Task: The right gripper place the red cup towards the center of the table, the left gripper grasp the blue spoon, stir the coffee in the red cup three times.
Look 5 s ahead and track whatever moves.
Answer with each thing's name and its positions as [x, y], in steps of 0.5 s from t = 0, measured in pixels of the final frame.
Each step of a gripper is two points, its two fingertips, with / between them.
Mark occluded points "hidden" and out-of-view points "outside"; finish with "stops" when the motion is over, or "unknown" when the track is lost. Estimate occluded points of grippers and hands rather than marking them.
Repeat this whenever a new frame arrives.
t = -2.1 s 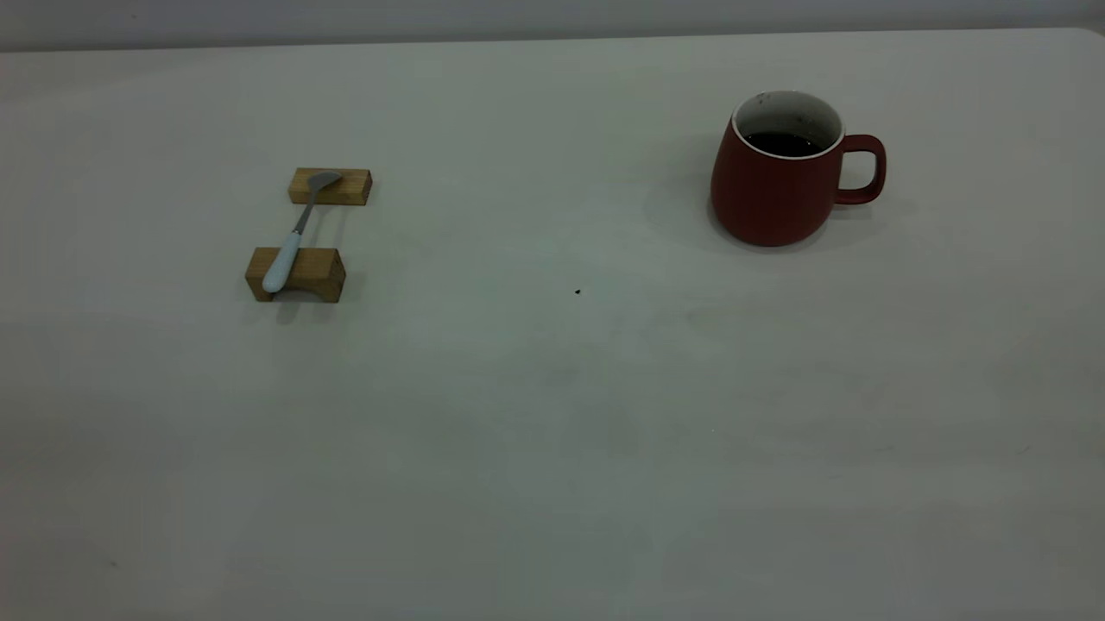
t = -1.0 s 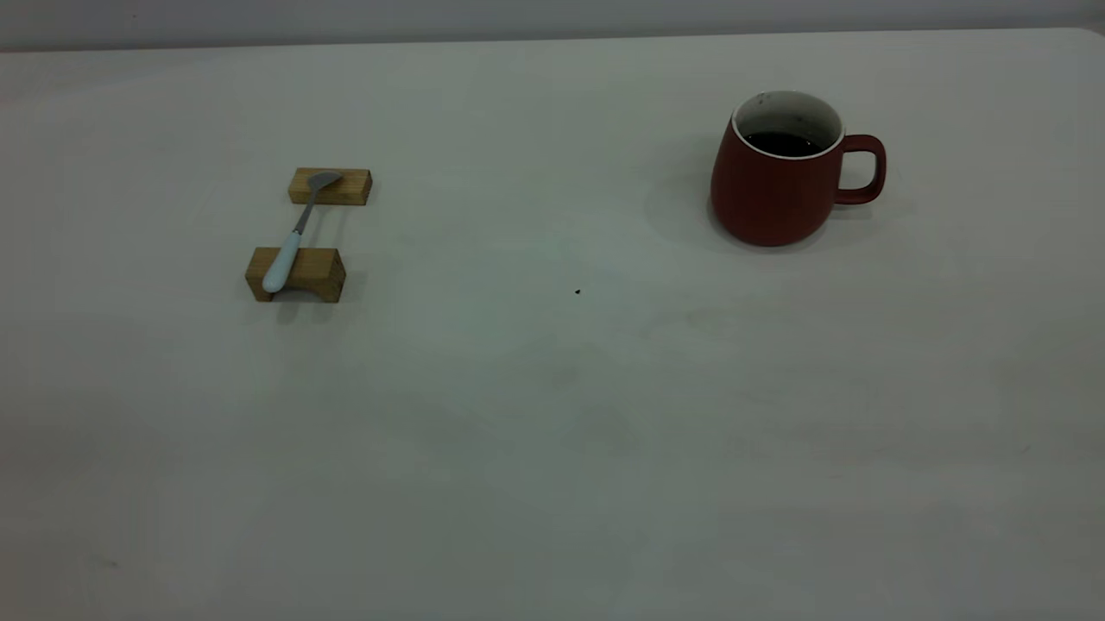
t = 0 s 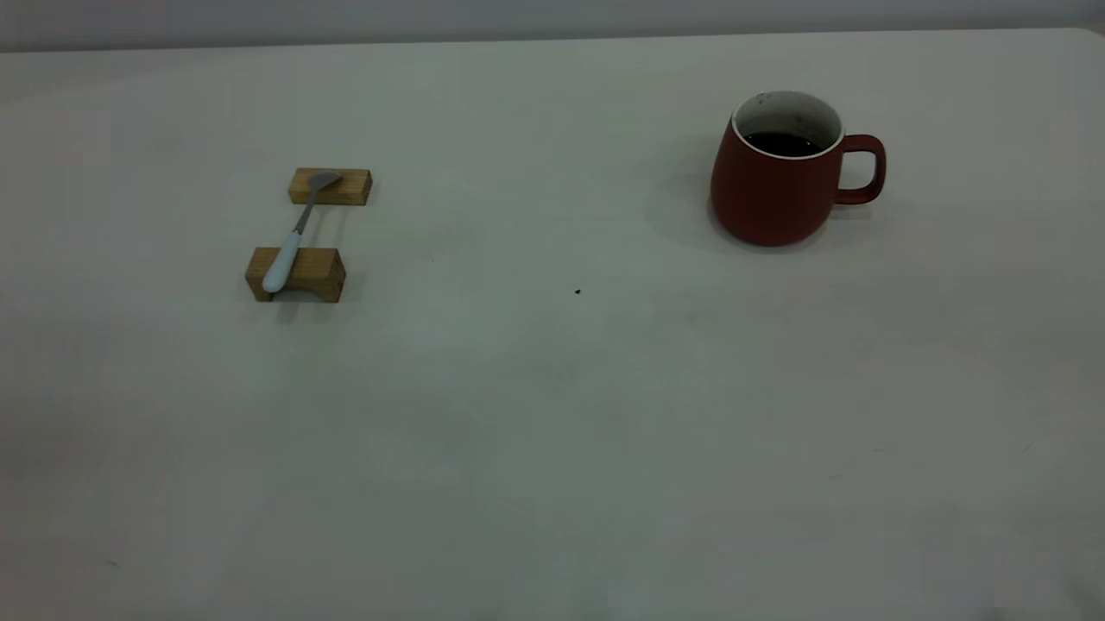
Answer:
red cup: [787, 169] [787, 169] [787, 169] [787, 169] [773, 170] [716, 177] [652, 184] [571, 196] [554, 198] stops
robot's right gripper: outside outside [944, 79]/[979, 35] [893, 168]/[891, 117] [874, 171]/[874, 121] [819, 189]/[819, 140] [709, 210]/[706, 160] [609, 201]/[610, 149] [646, 104]/[668, 66] [990, 34]/[1074, 13] outside

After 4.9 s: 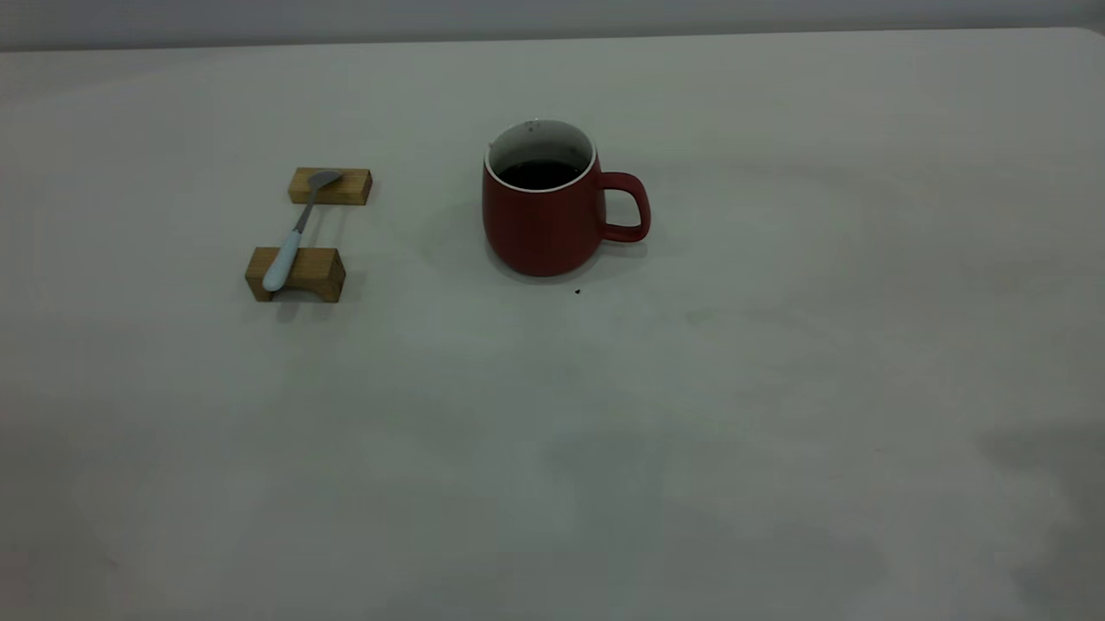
robot's left gripper: outside outside outside outside outside outside outside outside/[30, 193] [159, 231]/[238, 228] [208, 235]/[283, 232] [210, 283]/[285, 282]

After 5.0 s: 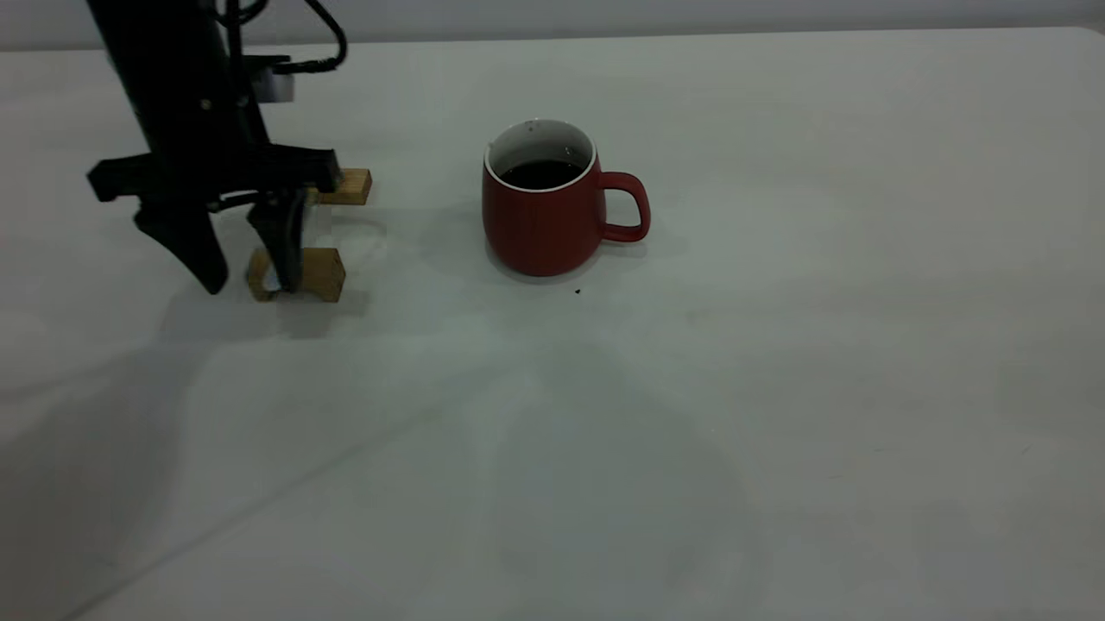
blue-handled spoon: [300, 229] [300, 229] [300, 229] [300, 229] [300, 229] [300, 229] [300, 229] [296, 190] [290, 138] hidden hidden
robot's left gripper: [215, 284]/[290, 283] [223, 283]/[297, 284] [234, 305]/[305, 306] [242, 296]/[313, 297] [243, 295]/[314, 296] [246, 302]/[316, 302] [255, 307]/[314, 308] [277, 285]/[295, 285] [315, 148]/[334, 143] outside outside

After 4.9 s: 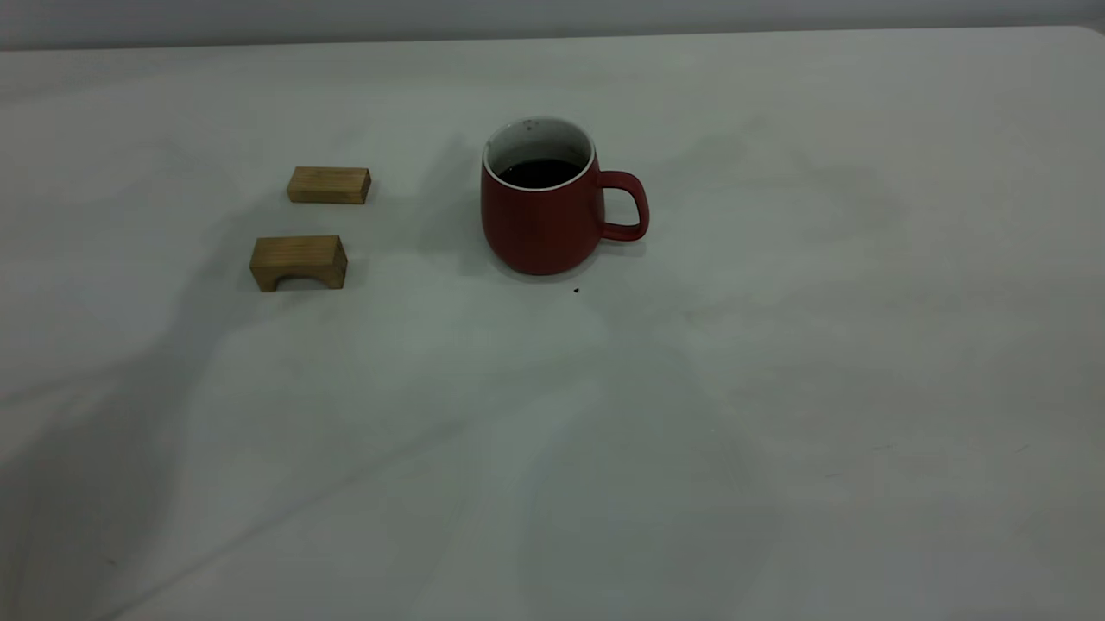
blue-handled spoon: hidden hidden [532, 28] [555, 96] [553, 131] [545, 123] [563, 142] [564, 157] [543, 163] [540, 164] [557, 156]
robot's left gripper: outside outside outside [639, 16]/[637, 6] [596, 91]/[596, 80] [650, 76]/[648, 64] [592, 100]/[591, 90] [680, 107]/[678, 94] [600, 111]/[598, 102] [600, 117]/[599, 107] [556, 126]/[578, 65]

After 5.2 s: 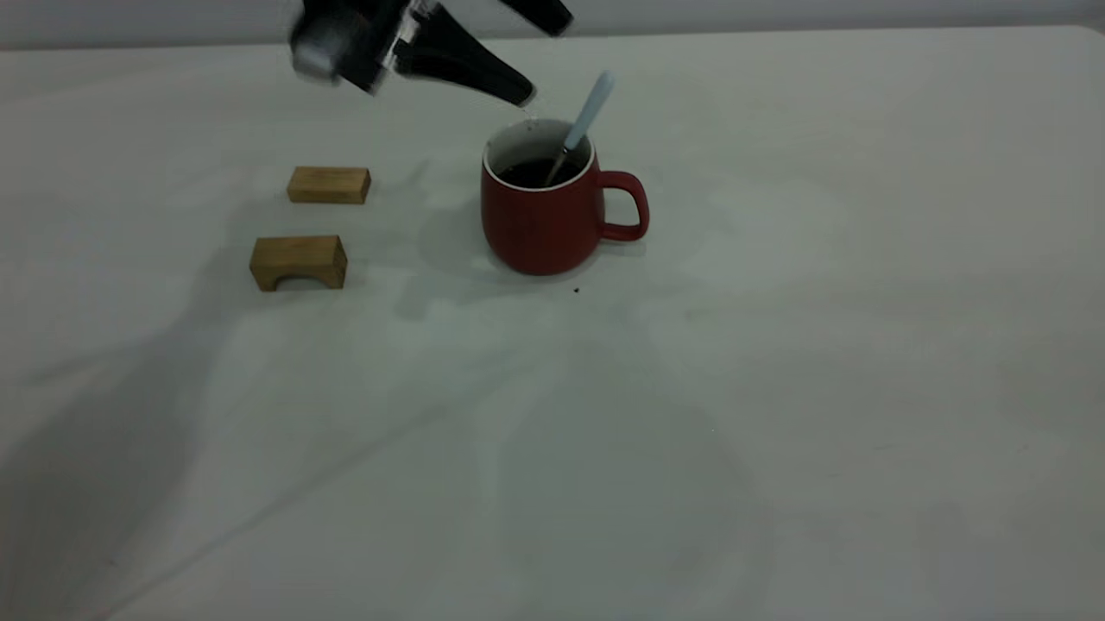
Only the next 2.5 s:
robot's left gripper: [522, 104]/[563, 33] outside outside outside outside outside

